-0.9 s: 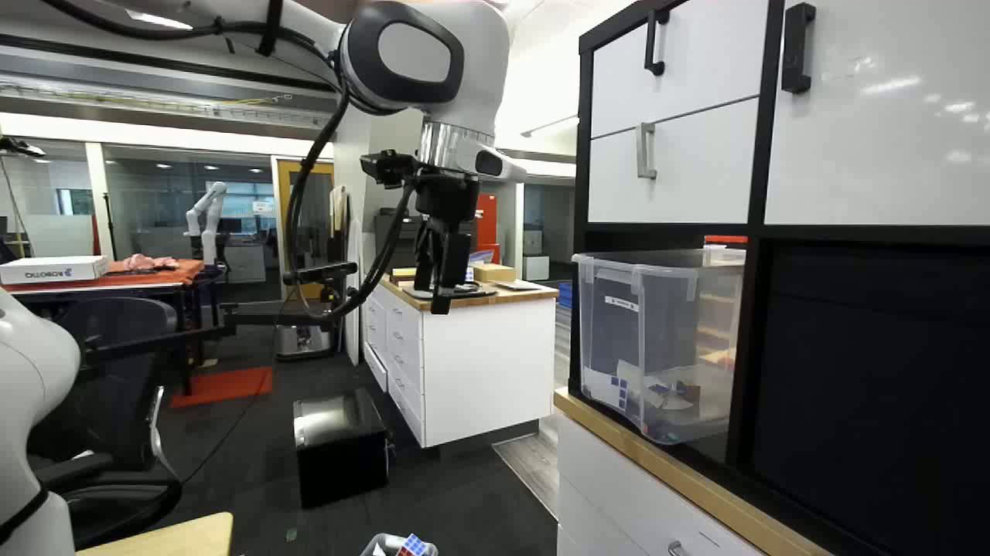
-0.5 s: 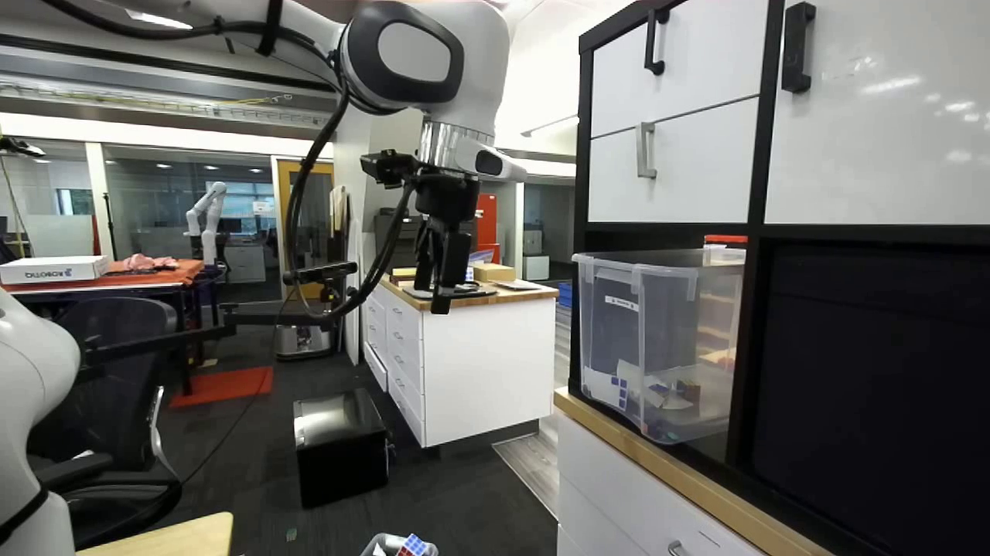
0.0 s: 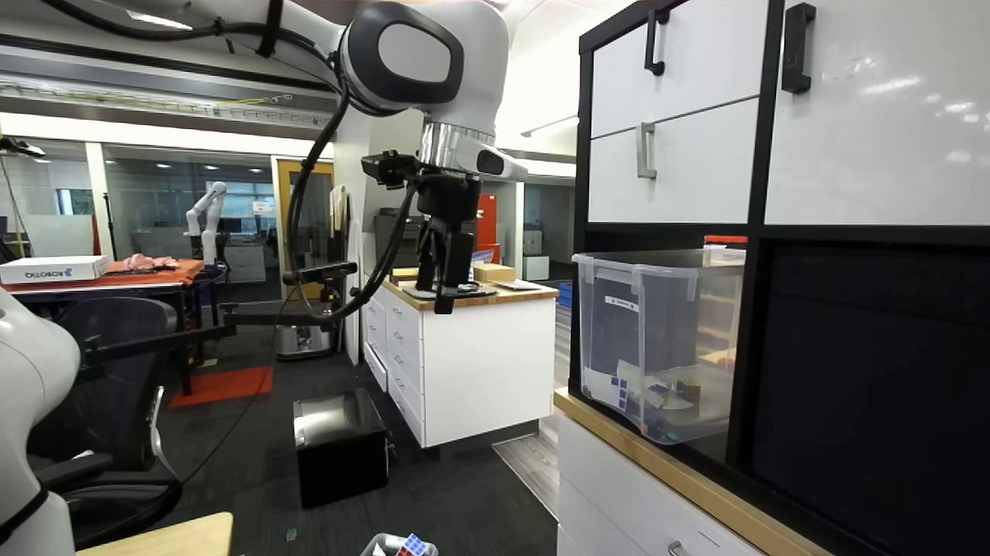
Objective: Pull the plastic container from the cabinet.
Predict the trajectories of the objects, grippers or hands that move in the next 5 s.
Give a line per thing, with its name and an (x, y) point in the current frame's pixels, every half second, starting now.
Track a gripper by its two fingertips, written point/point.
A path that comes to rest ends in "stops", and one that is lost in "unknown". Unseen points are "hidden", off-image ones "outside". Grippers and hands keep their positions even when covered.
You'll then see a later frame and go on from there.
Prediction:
gripper: (444, 313)/(426, 292) (487, 321)/(459, 301) (541, 320)/(499, 307) (575, 302)/(525, 299) (576, 301)/(525, 298) (566, 289)/(515, 292) (572, 267)/(522, 280) (585, 240)/(539, 262) (587, 238)/(543, 263) (600, 248)/(559, 273) (617, 250)/(577, 275)

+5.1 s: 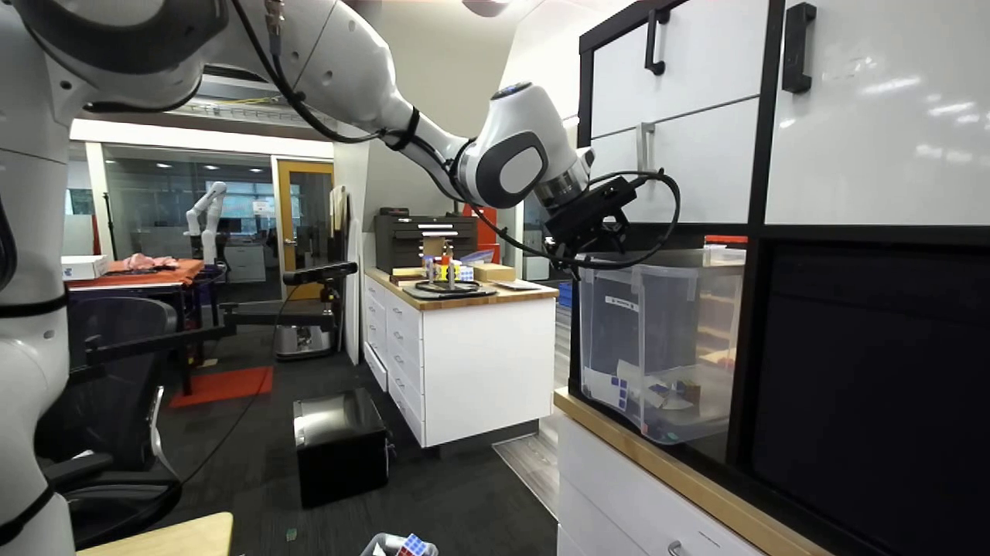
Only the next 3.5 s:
clear plastic container: (659, 343) (662, 344) (664, 344) (659, 347) (650, 351) (644, 353) stops
gripper: (620, 254)/(581, 278) (616, 267)/(595, 280) (615, 268)/(595, 281) (605, 271)/(585, 285) (584, 274)/(563, 287) (565, 275)/(541, 289) (566, 261)/(521, 287) (564, 243)/(517, 269)

